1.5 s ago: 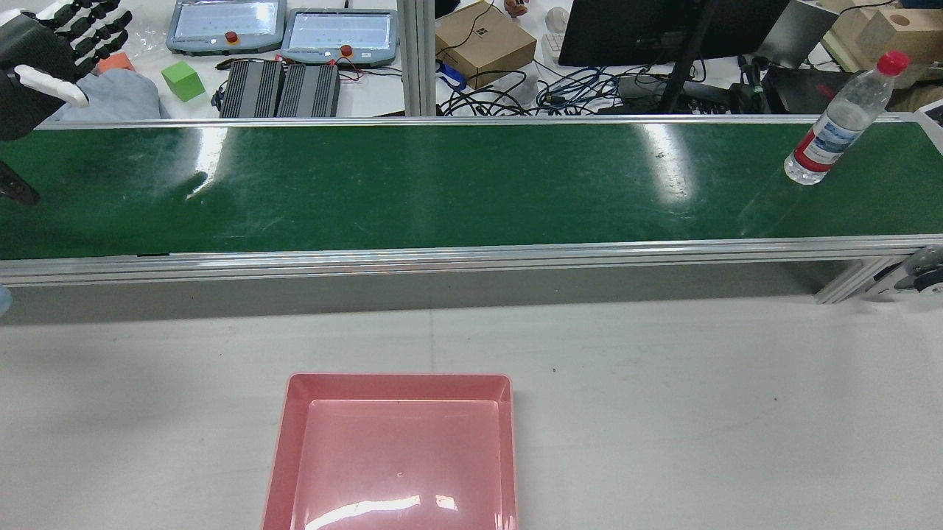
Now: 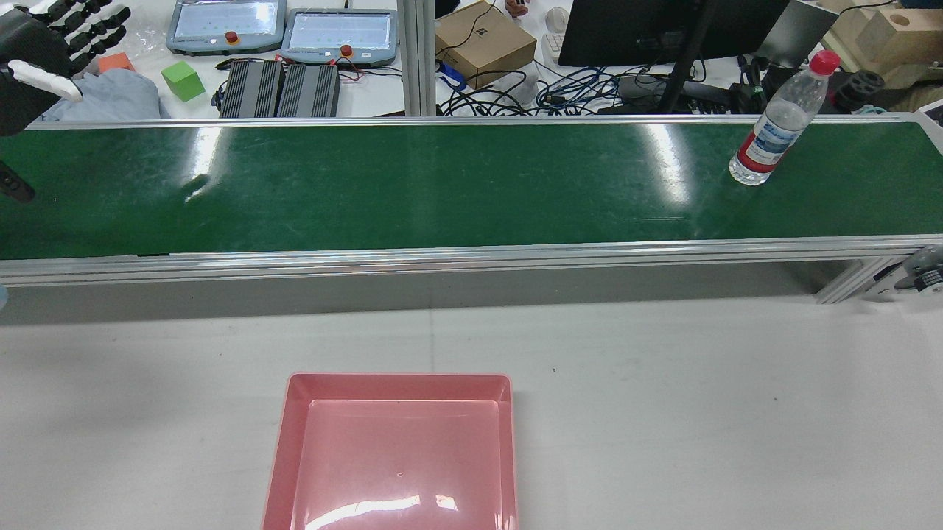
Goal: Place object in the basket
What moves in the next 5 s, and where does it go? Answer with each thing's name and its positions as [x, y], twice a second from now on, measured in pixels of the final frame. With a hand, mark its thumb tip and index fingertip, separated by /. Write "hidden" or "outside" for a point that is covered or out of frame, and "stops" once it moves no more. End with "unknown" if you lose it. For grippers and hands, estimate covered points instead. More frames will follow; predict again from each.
clear water bottle with red cap: [784, 122] [763, 122] [741, 122] [720, 122] [698, 122] [676, 122] [654, 122] [632, 122] [608, 122] [586, 122] [564, 122]
robot's left hand: [112, 46] [111, 47] [109, 50] [107, 47] [106, 47] [107, 47] [107, 51] [108, 51] [107, 56] [110, 67] [106, 68]

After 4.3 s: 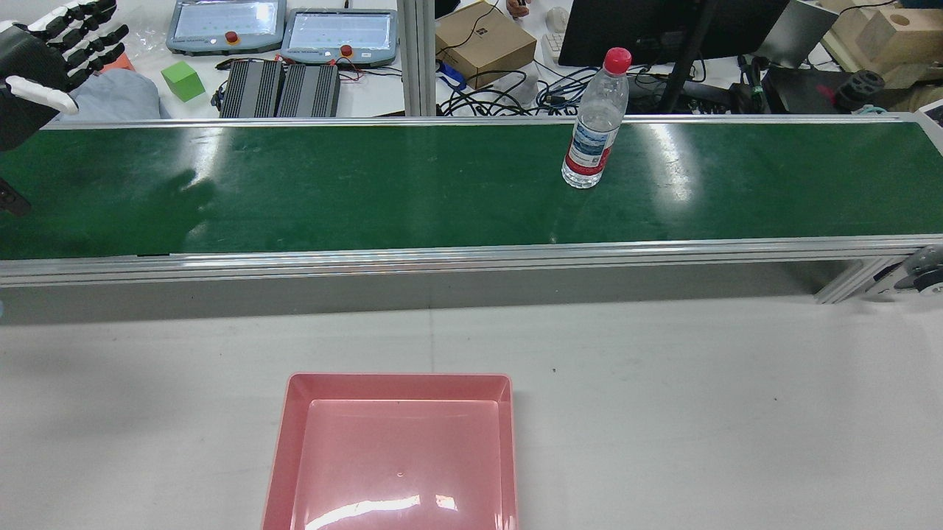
clear water bottle with red cap: [597, 122] [574, 122] [553, 122] [530, 122] [507, 122] [483, 122] [460, 122] [437, 122] [411, 122] [385, 122] [360, 122]
black and white robot hand: [75, 110]/[111, 1] [77, 113]/[112, 7] [72, 112]/[106, 1] [67, 108]/[100, 1] [61, 105]/[94, 0] [54, 105]/[88, 0] [51, 111]/[86, 4] [78, 132]/[114, 27] [149, 155]/[184, 49] [197, 157]/[225, 40] [209, 158]/[228, 36]

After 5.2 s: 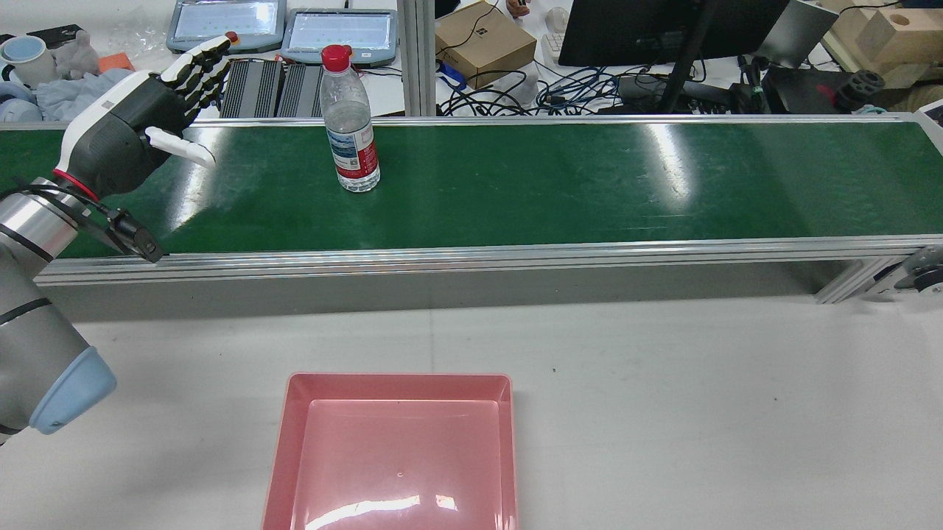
clear water bottle with red cap: [348, 122] [324, 122] [298, 123] [272, 122] [236, 108] [263, 128] [329, 216] [355, 273] [340, 284] [326, 283] [313, 283]
black and white robot hand: [212, 162]/[230, 40] [240, 176]/[255, 55] [276, 168]/[291, 58] [300, 153]/[305, 68] [274, 120]/[268, 66] [305, 141]/[302, 86] [375, 245]/[376, 168] [392, 312]/[408, 217] [365, 308]/[407, 218] [359, 296]/[413, 207] [352, 284]/[420, 195]

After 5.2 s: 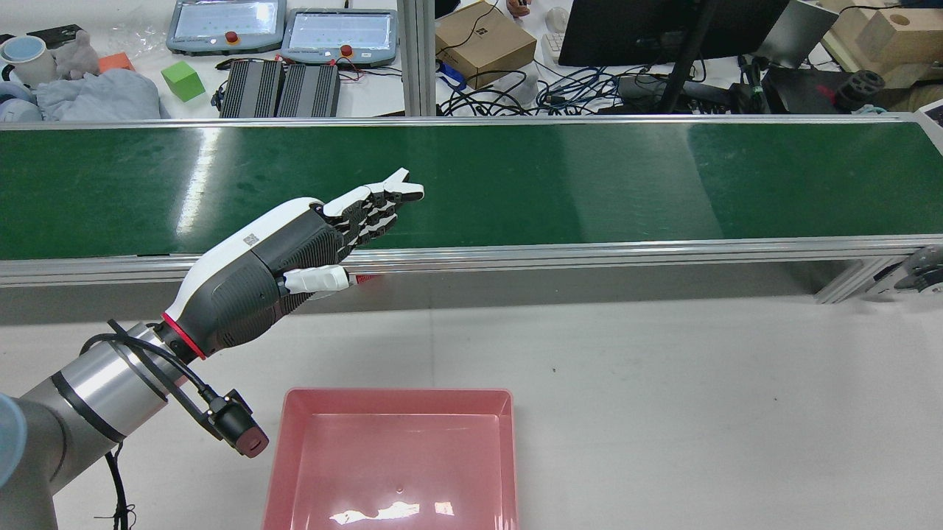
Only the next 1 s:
black and white robot hand: [349, 278]/[423, 190] [348, 277]/[424, 191] [339, 260]/[413, 172]

